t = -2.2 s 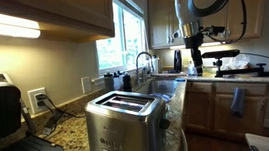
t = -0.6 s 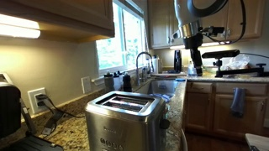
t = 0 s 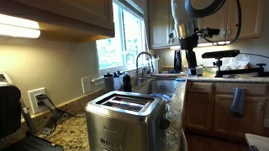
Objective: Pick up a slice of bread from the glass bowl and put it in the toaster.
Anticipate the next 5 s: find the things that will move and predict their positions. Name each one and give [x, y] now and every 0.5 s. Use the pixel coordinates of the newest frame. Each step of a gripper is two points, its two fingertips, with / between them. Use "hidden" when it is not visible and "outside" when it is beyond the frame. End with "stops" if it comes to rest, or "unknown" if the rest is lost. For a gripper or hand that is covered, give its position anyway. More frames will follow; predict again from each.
gripper: [191, 68]/[193, 74] [183, 70]/[185, 76] [179, 70]/[179, 76] [175, 74]/[173, 80] [173, 78]/[170, 85] [172, 83]/[168, 90] [172, 87]/[168, 94] [171, 89]/[166, 96] [170, 89]/[165, 96] [170, 91]/[163, 98] [169, 96]/[158, 103]

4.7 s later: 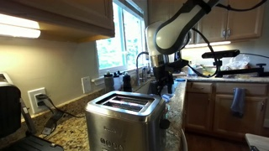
gripper: [170, 93]/[160, 100] [170, 98]/[158, 105] [170, 98]/[155, 102] [169, 98]/[153, 100] [169, 100]/[152, 101] [169, 100]/[152, 101] [169, 99]/[153, 100] [170, 101]/[153, 101] [168, 102]/[152, 102] [168, 103]/[152, 102] [170, 105]/[153, 105]

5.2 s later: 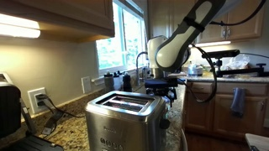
gripper: [170, 106]/[154, 106] [172, 108]/[155, 108] [173, 110]/[156, 110] [171, 111]/[159, 111] [167, 111]/[163, 111] [166, 109]/[162, 108] [165, 108]/[162, 108] [162, 106]/[160, 106] [159, 102]/[157, 101] [159, 100]/[157, 100] [159, 97]/[157, 97]

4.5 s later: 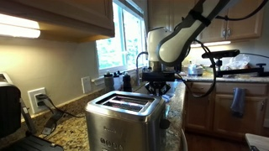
slice of bread: hidden hidden hidden hidden [160, 97] [159, 96] [159, 94] [159, 92] [159, 89] [159, 87] [158, 85]
gripper: [159, 100]/[157, 100] [159, 97]/[157, 97] [159, 94]/[157, 94] [160, 94]/[158, 94] [161, 91]/[159, 91] [161, 91]/[159, 91] [162, 89]/[160, 90] [162, 87]/[161, 87] [162, 83]/[161, 84] [162, 80]/[161, 81] [162, 78]/[161, 78]

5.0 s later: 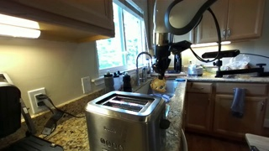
slice of bread: [158, 85] [158, 84] [157, 83] [156, 83] [154, 82] [151, 82] [148, 83] [145, 82] [145, 80] [143, 81] [139, 83]
gripper: [162, 78]/[161, 78] [161, 76]/[160, 77] [161, 76]/[160, 76] [159, 75]/[159, 76] [157, 74]/[156, 75] [155, 74]/[154, 74] [151, 75]/[151, 76] [149, 74]/[148, 75] [149, 70]/[148, 71] [147, 72]/[146, 73] [143, 72]/[142, 74]

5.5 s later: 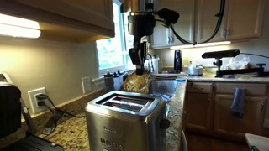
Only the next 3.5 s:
slice of bread: [136, 83] [134, 85] [131, 87] [129, 89] [128, 91] [127, 94] [127, 97] [128, 99]
gripper: [140, 73]/[139, 74] [137, 74]/[136, 76] [134, 76]/[133, 77] [132, 78]/[131, 79] [130, 80]/[129, 81] [130, 82]/[129, 84] [130, 86]/[129, 87] [130, 87]/[129, 88]

